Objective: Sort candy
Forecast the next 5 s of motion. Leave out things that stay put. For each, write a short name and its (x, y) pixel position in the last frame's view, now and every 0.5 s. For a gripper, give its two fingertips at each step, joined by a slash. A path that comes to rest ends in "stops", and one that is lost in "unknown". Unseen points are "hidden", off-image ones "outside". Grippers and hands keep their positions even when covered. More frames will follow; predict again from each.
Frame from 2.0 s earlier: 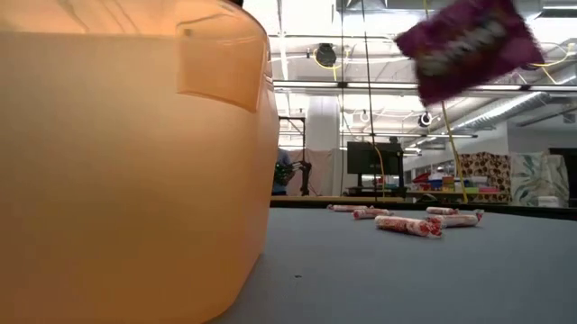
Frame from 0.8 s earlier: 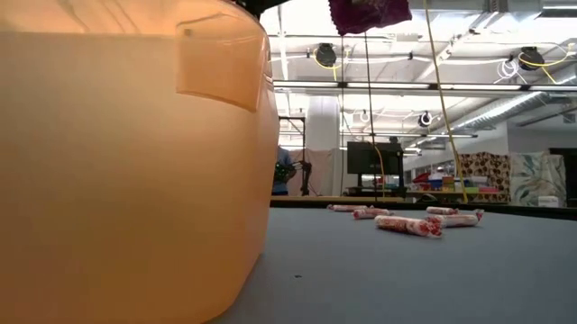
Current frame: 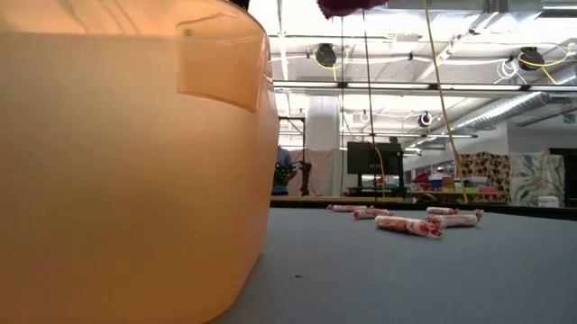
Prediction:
purple Skittles packet: (353, 0) (290, 0) (277, 0) hidden hidden hidden hidden hidden hidden hidden hidden
robot's right gripper: outside (429, 43)/(426, 47) (422, 78)/(422, 81) (419, 74)/(420, 77) (384, 71)/(387, 73) (375, 76)/(377, 76) (386, 78)/(387, 77) (384, 75)/(383, 71) (381, 74)/(380, 69) (373, 66)/(373, 61) (355, 89)/(354, 79)

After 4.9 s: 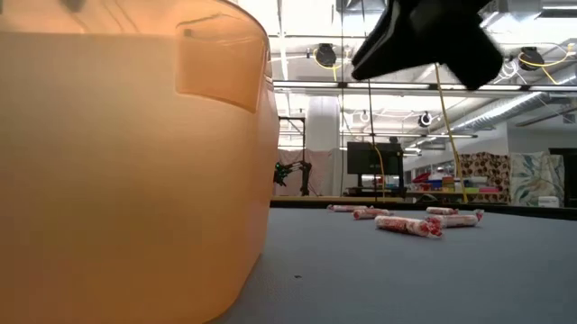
robot's left gripper: outside (215, 23)/(221, 18) (202, 78)/(207, 79) (182, 91)/(186, 93) (172, 101)/(176, 104) (201, 106)/(201, 108) (188, 134)/(189, 136) (186, 134)/(188, 136) (186, 135)/(186, 138) (201, 143)/(202, 146) (227, 168)/(228, 169)
robot's right gripper: (355, 77)/(355, 68) (354, 117)/(353, 107) (307, 158)/(306, 153) (272, 137)/(275, 138) (249, 141)/(252, 141) (245, 148)/(248, 150) (228, 155)/(231, 157) (232, 164)/(233, 164) (256, 172)/(256, 172) (361, 124)/(361, 124) (410, 123)/(410, 123)

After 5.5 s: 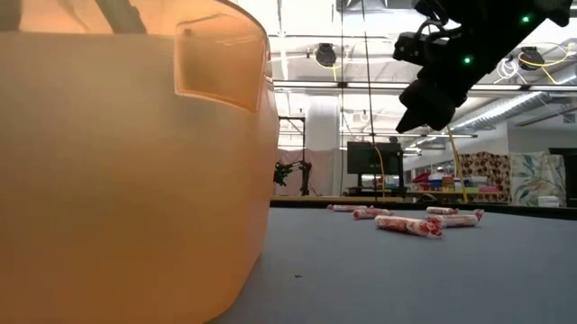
robot's left gripper: (228, 188)/(228, 188) (220, 206)/(220, 206) (224, 184)/(224, 184) (217, 206)/(217, 206) (218, 183)/(218, 183) (206, 186)/(209, 190) (206, 199)/(206, 206) (206, 206)/(206, 207) (217, 193)/(217, 193) (248, 137)/(248, 137) (262, 110)/(262, 110)
robot's right gripper: (398, 130)/(398, 130) (396, 129)/(396, 129) (394, 128)/(394, 128) (401, 140)/(401, 140) (402, 143)/(402, 143) (398, 142)/(398, 142) (398, 142)/(398, 142) (397, 141)/(397, 141) (393, 140)/(393, 140) (354, 123)/(356, 123) (307, 143)/(315, 138)

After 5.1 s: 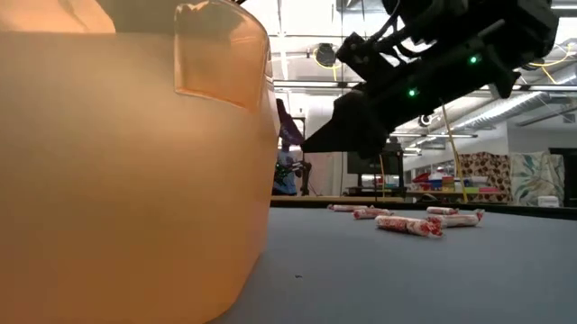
purple Skittles packet: (275, 129) (278, 122) (281, 116) (280, 116) (282, 95) (284, 60) (284, 23) hidden hidden hidden hidden
robot's left gripper: (263, 110)/(263, 110) (264, 107)/(264, 107) (254, 119)/(253, 118) (254, 111)/(251, 109) (256, 95)/(256, 95) (239, 25)/(239, 24) outside outside outside outside outside
robot's right gripper: (303, 146)/(312, 140) (297, 143)/(301, 141) (299, 133)/(299, 133) (296, 127)/(296, 127) (299, 114)/(301, 115) (337, 61)/(338, 69) (370, 31)/(364, 44) (367, 34)/(363, 46) (370, 44)/(365, 53) stops

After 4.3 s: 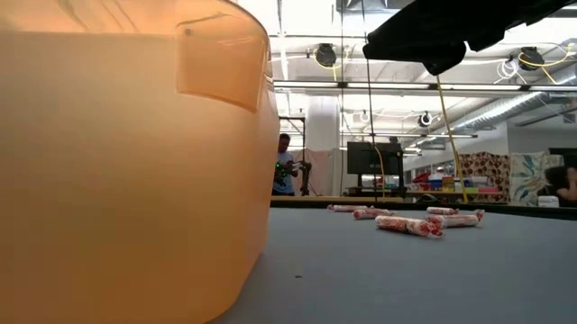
robot's left gripper: outside outside outside outside outside outside outside outside (166, 42)/(163, 42) (192, 75)/(190, 74) (168, 126)/(170, 127)
robot's right gripper: (370, 43)/(366, 53) (369, 41)/(365, 52) (369, 41)/(365, 52) (369, 40)/(365, 51) (369, 40)/(365, 51) (369, 40)/(365, 51) (369, 40)/(365, 51) (368, 39)/(365, 52) (372, 53)/(369, 64) (374, 58)/(370, 68) (375, 68)/(372, 77)

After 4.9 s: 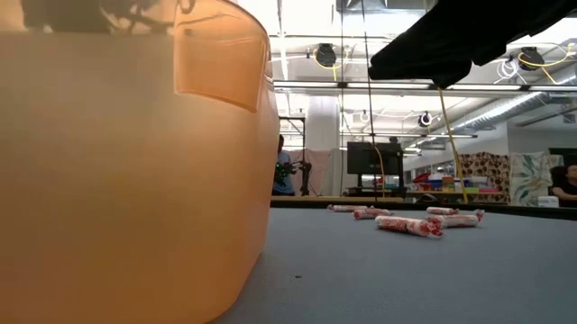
robot's left gripper: (174, 116)/(175, 118) (153, 152)/(158, 153) (150, 172)/(155, 173) (145, 186)/(148, 187) (142, 193)/(146, 194) (142, 203)/(147, 206) (147, 206)/(148, 207) (159, 198)/(160, 199) (203, 160)/(204, 158) (237, 84)/(237, 80) (238, 10)/(235, 3)
robot's right gripper: (374, 66)/(371, 75) (371, 71)/(369, 80) (363, 75)/(363, 84) (363, 77)/(363, 86) (338, 91)/(340, 97) (334, 69)/(333, 78) (335, 71)/(334, 80) (335, 71)/(334, 80) (333, 72)/(333, 80) (297, 29)/(301, 35) outside/(284, 3)

